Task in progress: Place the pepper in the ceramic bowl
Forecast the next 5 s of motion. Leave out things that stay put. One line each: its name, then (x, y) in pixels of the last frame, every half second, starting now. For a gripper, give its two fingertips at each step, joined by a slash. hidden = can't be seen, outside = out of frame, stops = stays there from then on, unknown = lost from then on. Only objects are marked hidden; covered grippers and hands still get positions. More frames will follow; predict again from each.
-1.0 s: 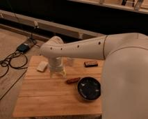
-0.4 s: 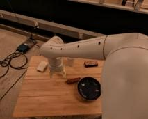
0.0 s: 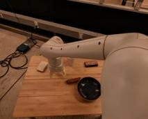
robot's right gripper: (52, 78)/(66, 76) (52, 78)/(66, 76) (52, 78)/(66, 76) (52, 78)/(66, 76) (57, 82)/(69, 76) (61, 84)/(71, 76) (66, 83)/(73, 74) (67, 83)/(72, 74) (69, 86)/(74, 76) (69, 87)/(74, 77) (71, 83)/(72, 81)

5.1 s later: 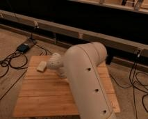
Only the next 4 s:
dark red pepper: hidden hidden hidden hidden (80, 84) (86, 86) (88, 85) (89, 87) (91, 89)
robot's right gripper: (72, 82)/(72, 81) (70, 77)/(71, 76) (69, 75)/(70, 74) (71, 77)/(72, 76) (75, 83)/(75, 82) (81, 83)/(82, 82) (81, 84)/(86, 79) (78, 88)/(90, 78) (78, 87)/(91, 78)

